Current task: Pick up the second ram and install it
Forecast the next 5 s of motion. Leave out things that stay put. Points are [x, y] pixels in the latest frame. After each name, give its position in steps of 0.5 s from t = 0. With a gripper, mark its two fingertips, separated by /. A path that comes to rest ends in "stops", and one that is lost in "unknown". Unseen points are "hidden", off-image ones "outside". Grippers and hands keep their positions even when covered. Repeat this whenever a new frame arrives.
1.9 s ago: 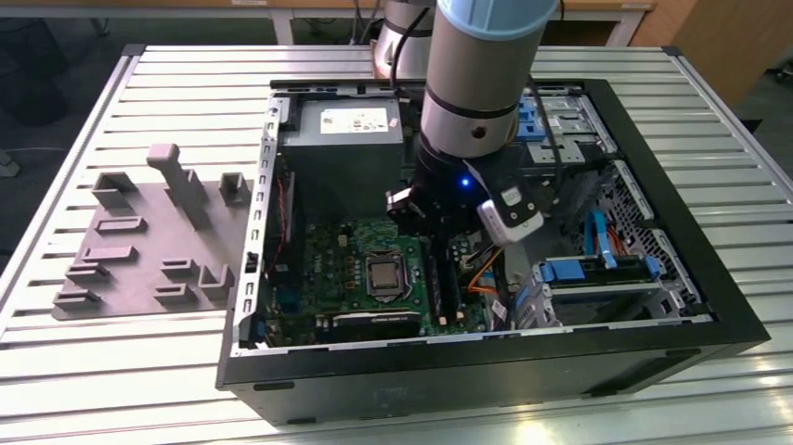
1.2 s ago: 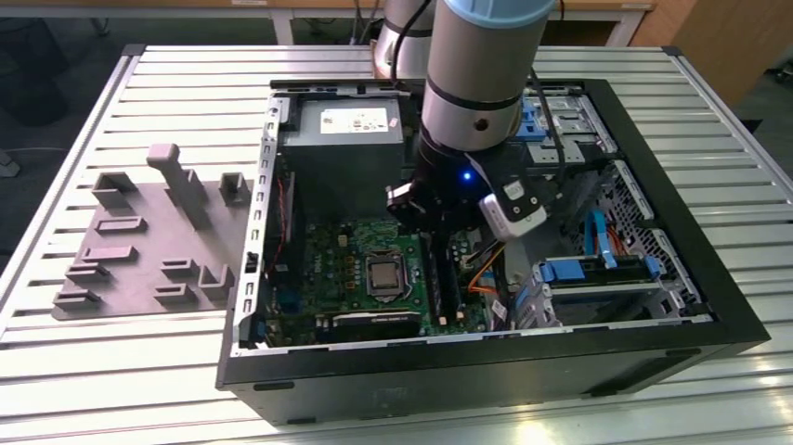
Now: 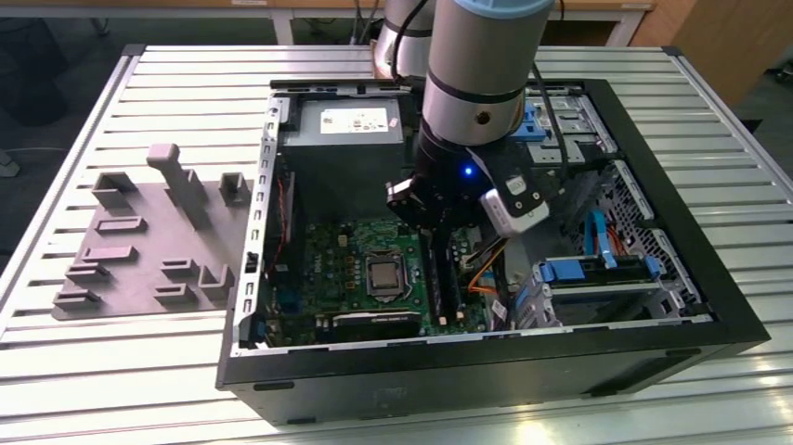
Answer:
gripper: [441, 250]/[432, 251] [441, 250]/[432, 251] [474, 239]/[403, 241] [471, 241]/[406, 242] [468, 242]/[409, 243] [467, 242]/[409, 243] [464, 243]/[412, 244] [461, 243]/[415, 245] [457, 244]/[418, 245] [450, 245]/[426, 246] [442, 246]/[433, 246]

